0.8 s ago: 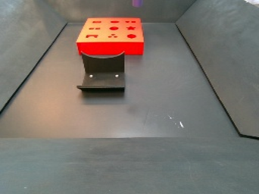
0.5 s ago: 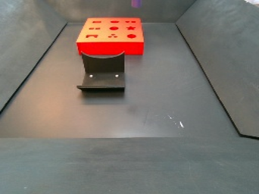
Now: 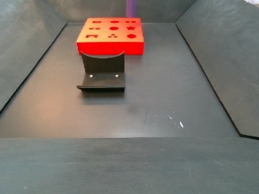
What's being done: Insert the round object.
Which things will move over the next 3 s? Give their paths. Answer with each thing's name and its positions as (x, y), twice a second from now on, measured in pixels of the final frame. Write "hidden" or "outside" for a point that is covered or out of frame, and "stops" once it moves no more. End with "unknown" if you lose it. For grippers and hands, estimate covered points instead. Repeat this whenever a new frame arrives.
purple cylindrical peg: (131, 8) (126, 10) (120, 11) (115, 11) (113, 12) (114, 14) (115, 15)

